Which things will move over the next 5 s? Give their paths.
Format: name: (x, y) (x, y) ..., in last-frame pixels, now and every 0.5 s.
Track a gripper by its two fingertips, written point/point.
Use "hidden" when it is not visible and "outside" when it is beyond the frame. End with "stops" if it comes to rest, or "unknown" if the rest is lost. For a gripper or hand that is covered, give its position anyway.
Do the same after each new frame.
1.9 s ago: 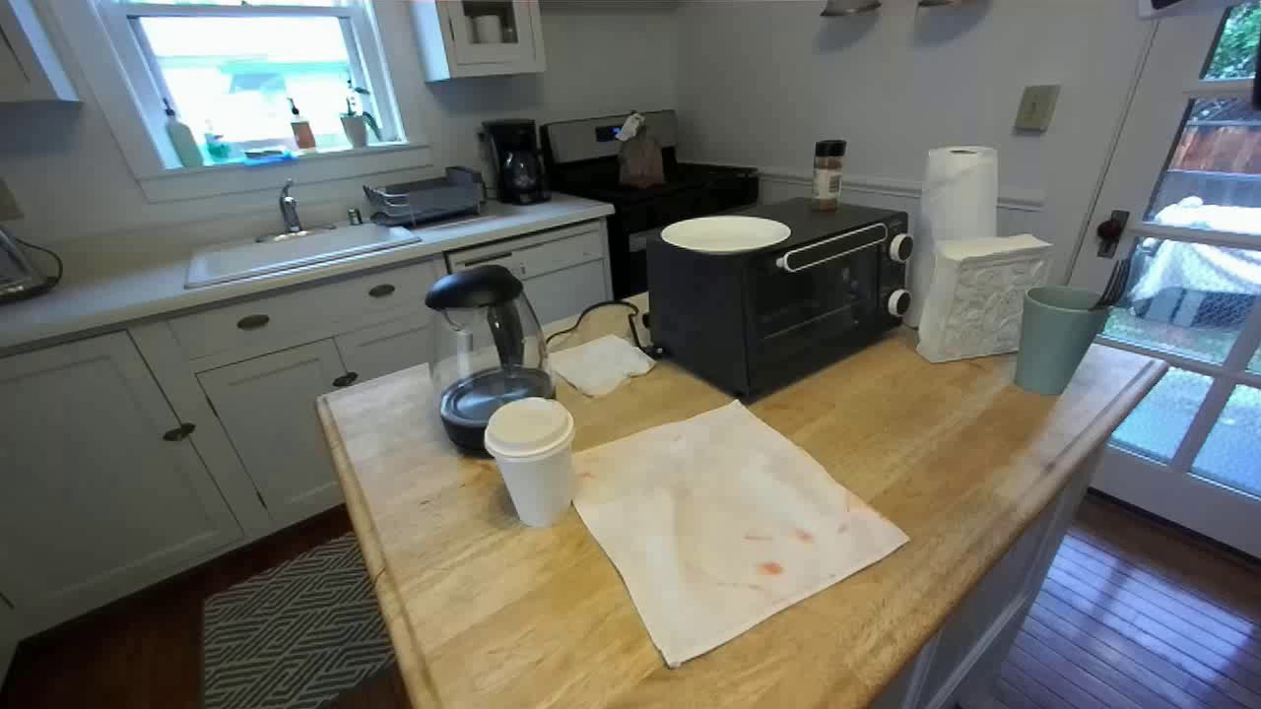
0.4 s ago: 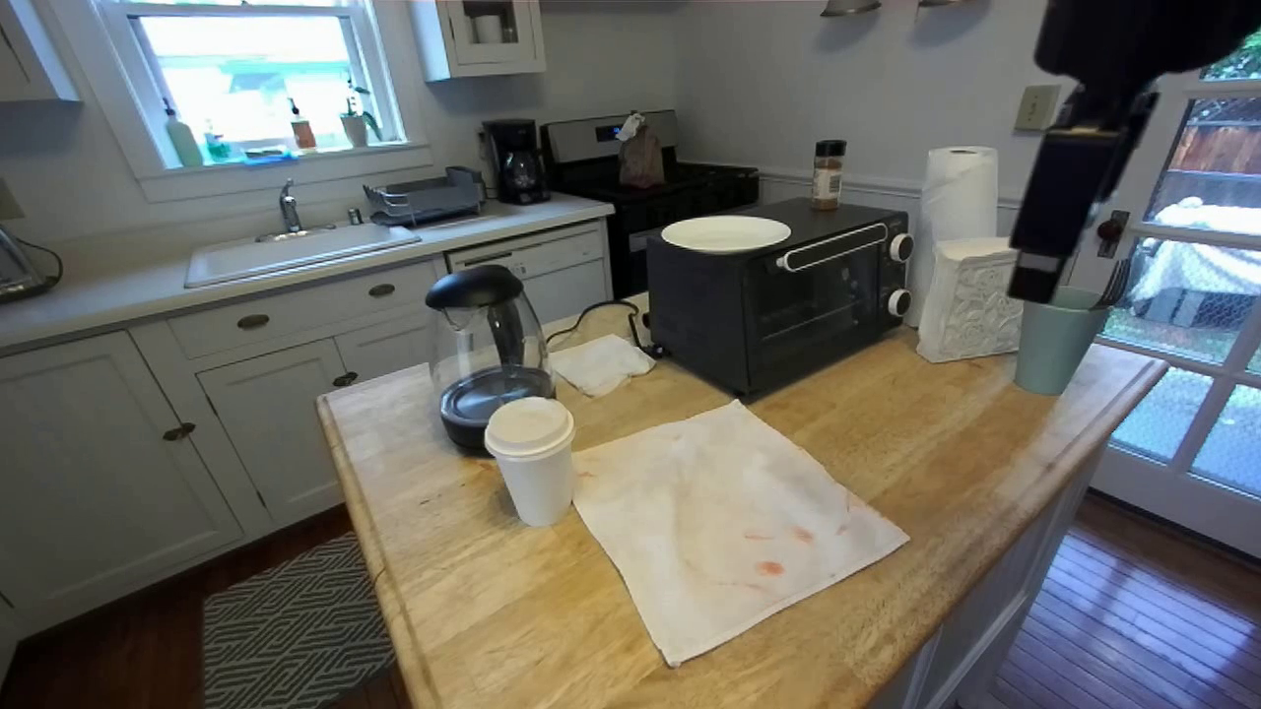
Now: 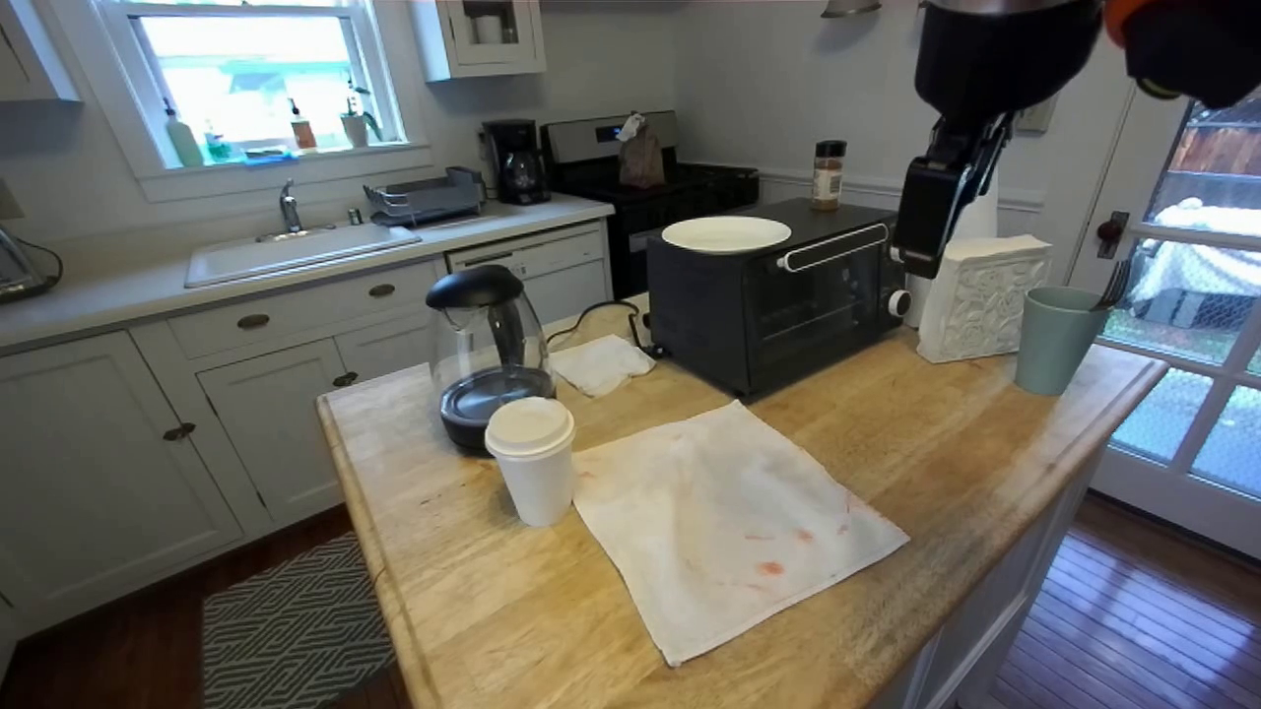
gripper: (968, 190)/(919, 265) (967, 189)/(919, 265) (967, 189)/(919, 264) (954, 177)/(910, 257) (892, 139)/(857, 223) (840, 137)/(810, 221) (801, 150)/(773, 231) (802, 150)/(774, 230) (783, 183)/(756, 257) (743, 211)/(721, 278) (725, 205)/(706, 269)

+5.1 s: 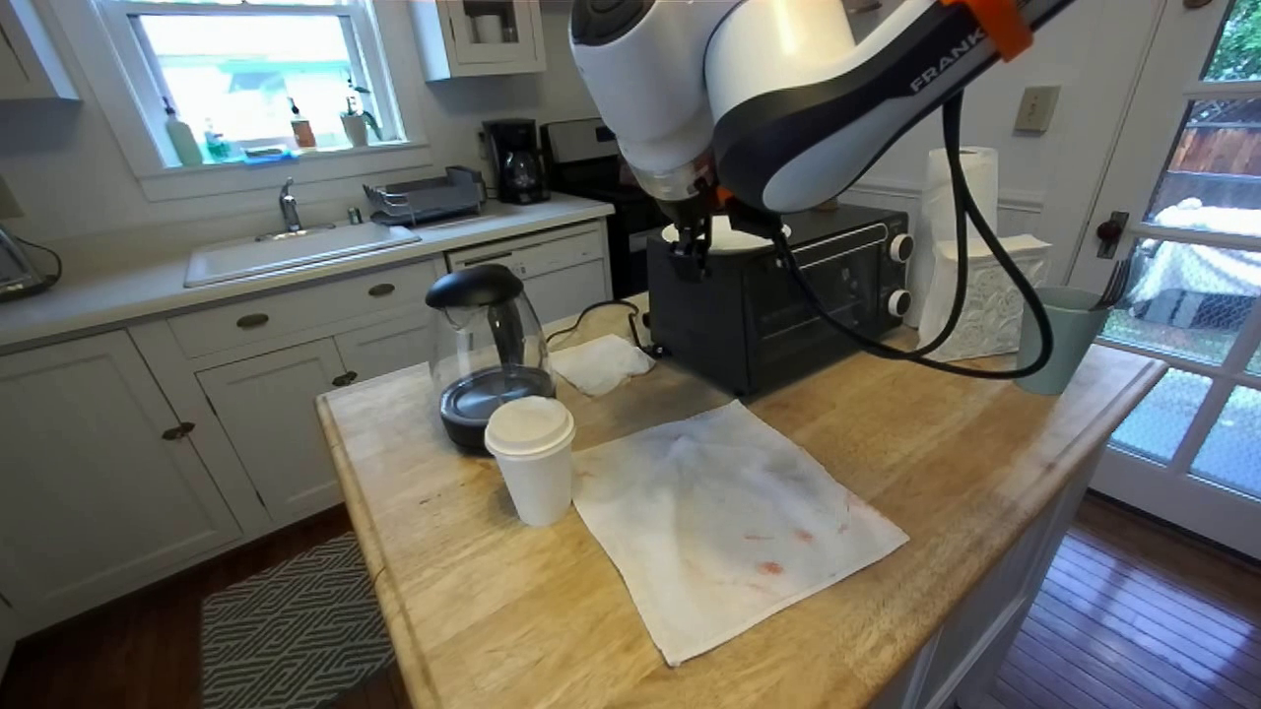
gripper: (721, 207)/(703, 270) (711, 222)/(698, 272) (708, 232)/(699, 268) (708, 242)/(703, 260) (707, 247)/(705, 255) (705, 241)/(703, 246) (706, 240)/(704, 246) (706, 240)/(704, 246) (713, 232)/(711, 237) stops

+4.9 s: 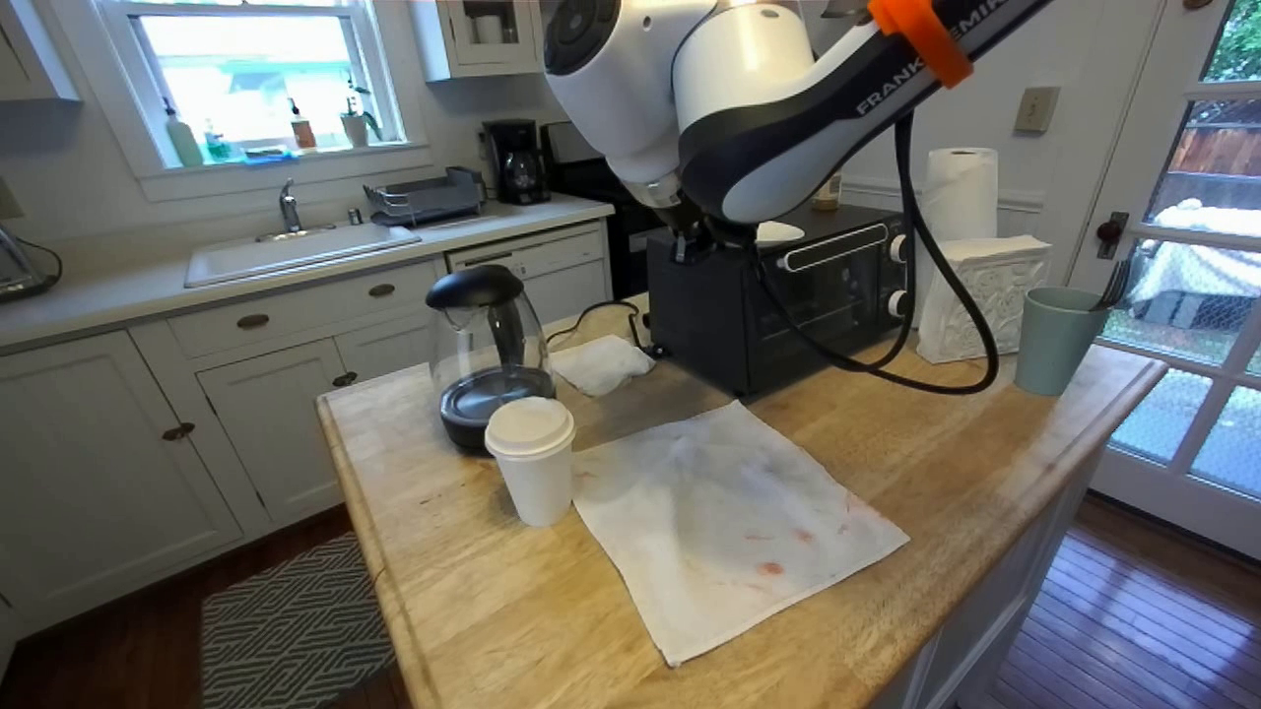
white plate: (739, 232) (739, 233) (741, 234) (741, 234) (742, 232) (743, 231) (756, 223) (773, 213) (794, 209) (837, 237) (880, 266)
gripper: (719, 238)/(717, 244) (719, 239)/(717, 248) (723, 227)/(710, 266) (727, 211)/(706, 275) (727, 224)/(716, 258) (722, 239)/(721, 244) (726, 229)/(725, 233) (732, 217)/(731, 220) (758, 216)/(757, 220) (799, 249)/(797, 253) (834, 281)/(832, 285)

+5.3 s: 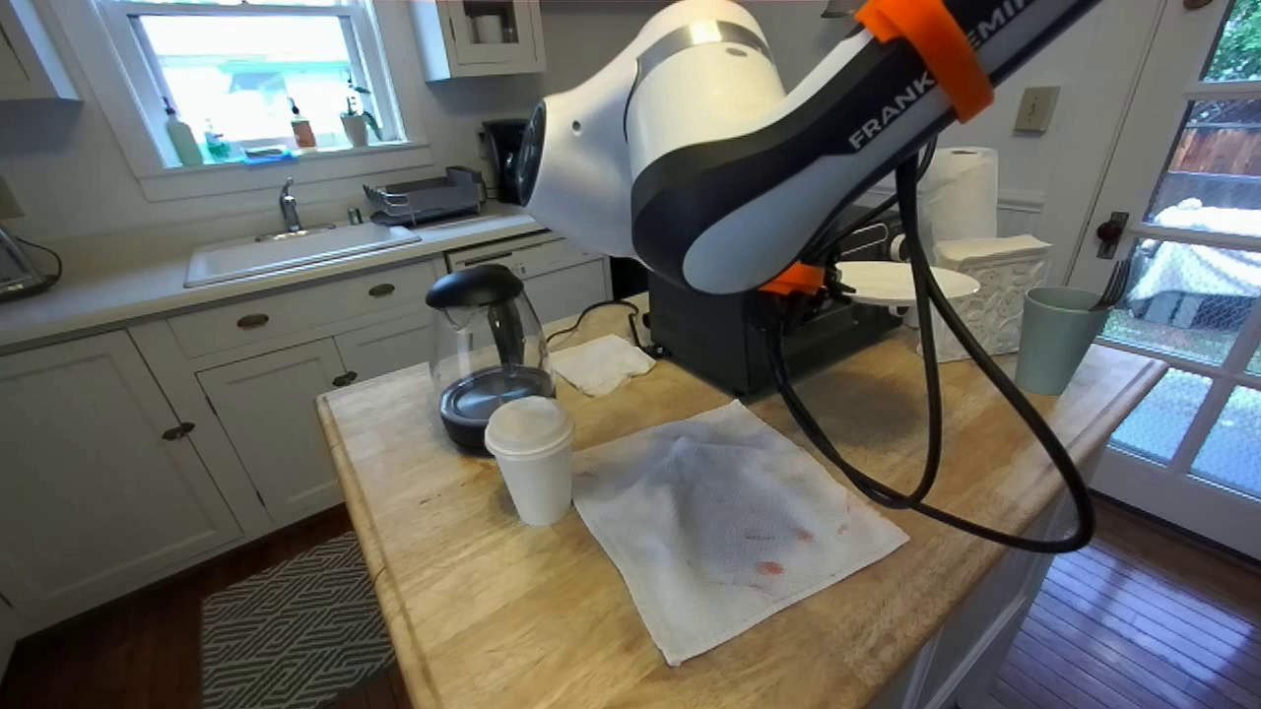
white plate: (902, 282) (916, 329) (930, 376) (937, 406) (938, 417) (938, 424) (934, 429) (929, 433) stops
gripper: (844, 291)/(842, 295) (872, 327)/(870, 331) (880, 382)/(878, 385) (883, 411)/(881, 414) (887, 430)/(886, 434) (889, 430)/(886, 435) (887, 414)/(864, 454) (872, 391)/(833, 453) (875, 339)/(836, 396) (926, 302)/(890, 355) (946, 296)/(907, 349)

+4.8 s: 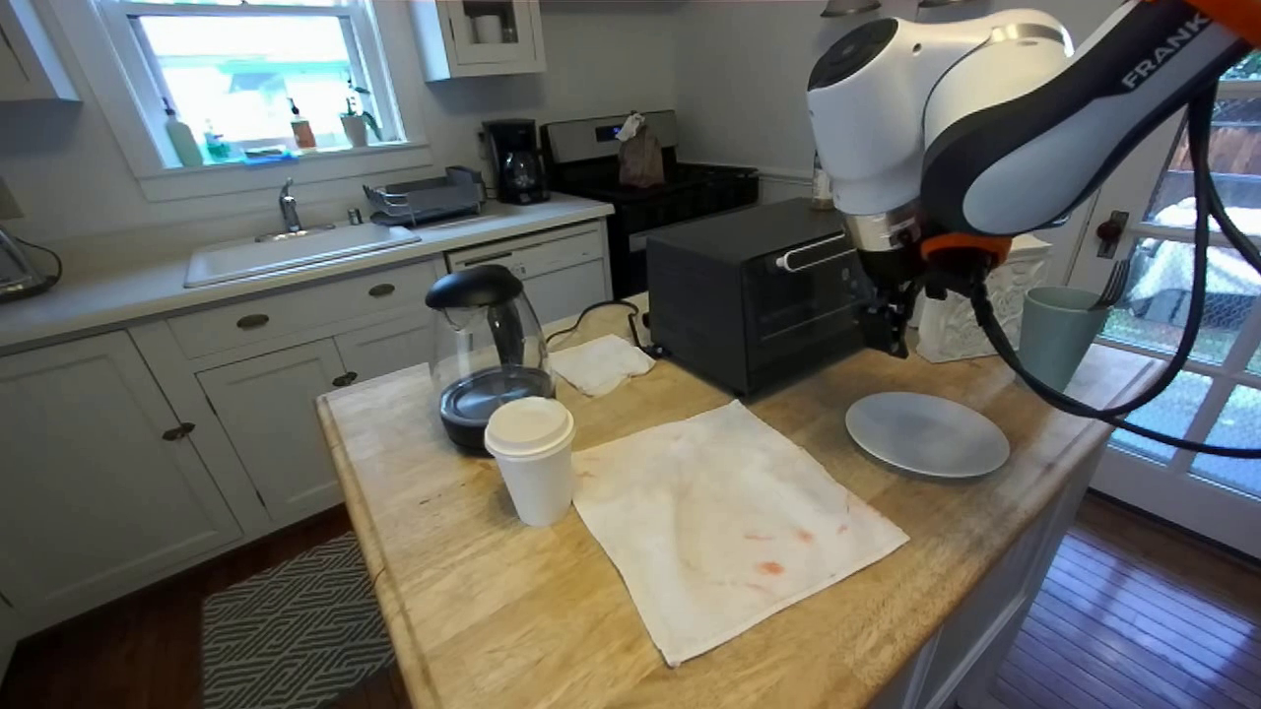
teal cup: (1056, 339) (1056, 339) (1056, 339) (1056, 339) (1056, 339) (1056, 339) (1056, 339) (1054, 339) (1046, 337) (1035, 323) (1017, 319)
dark fork: (1082, 319) (1082, 319) (1082, 319) (1082, 319) (1082, 319) (1082, 319) (1082, 319) (1071, 321) (1056, 319) (1047, 303) (1034, 293)
gripper: (934, 298)/(898, 352) (988, 268)/(937, 320) (1049, 245)/(986, 292) (1058, 276)/(991, 309) (1052, 291)/(985, 315) (1051, 294)/(987, 318) (1050, 311)/(994, 333) (1032, 327)/(1010, 337) (1020, 326)/(1017, 328) (1010, 309)/(1007, 310) (996, 304)/(993, 305)

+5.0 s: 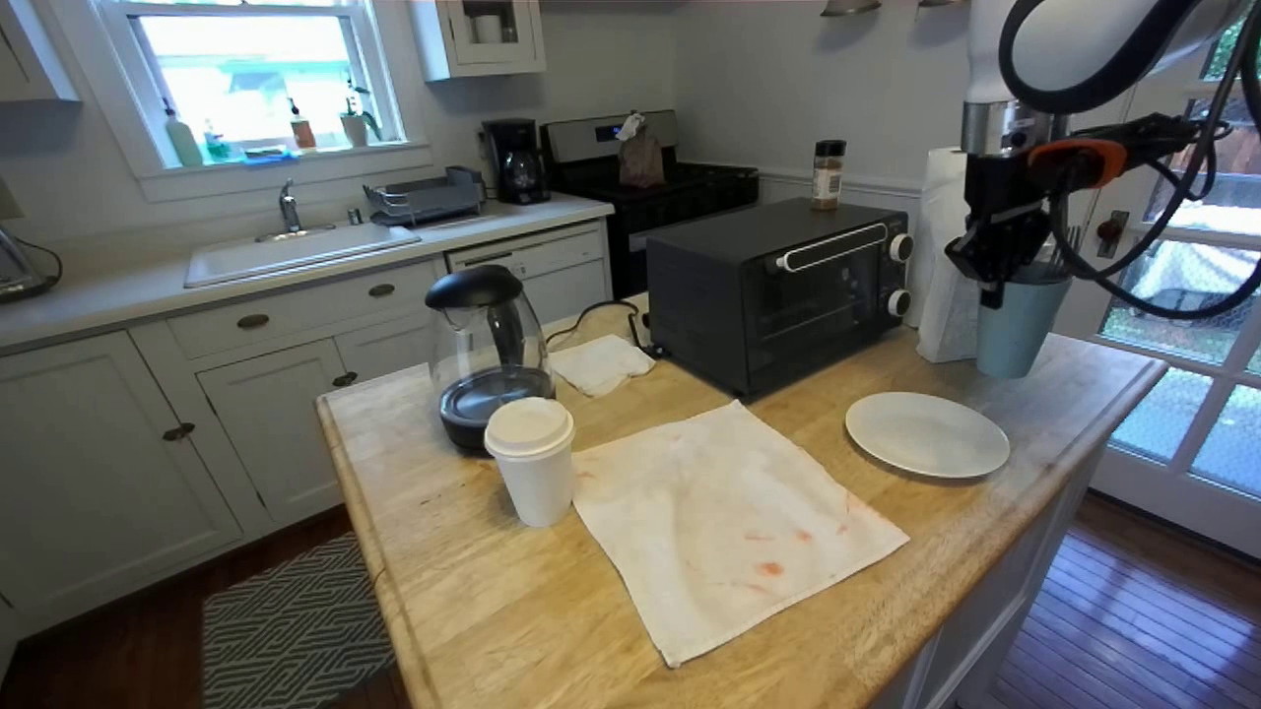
teal cup: (1017, 319) (992, 343) (967, 367) (947, 386) stops
dark fork: (1034, 293) (1011, 317) (988, 340) (969, 359) (964, 363) stops
gripper: (996, 304)/(993, 305) (963, 326)/(960, 328) (931, 356)/(928, 357) (927, 369)/(924, 370) (921, 372)/(918, 373) (923, 367)/(906, 376) (931, 332)/(885, 354) (945, 283)/(901, 311) (957, 277)/(943, 304) (964, 285)/(974, 311) (958, 311)/(990, 336)

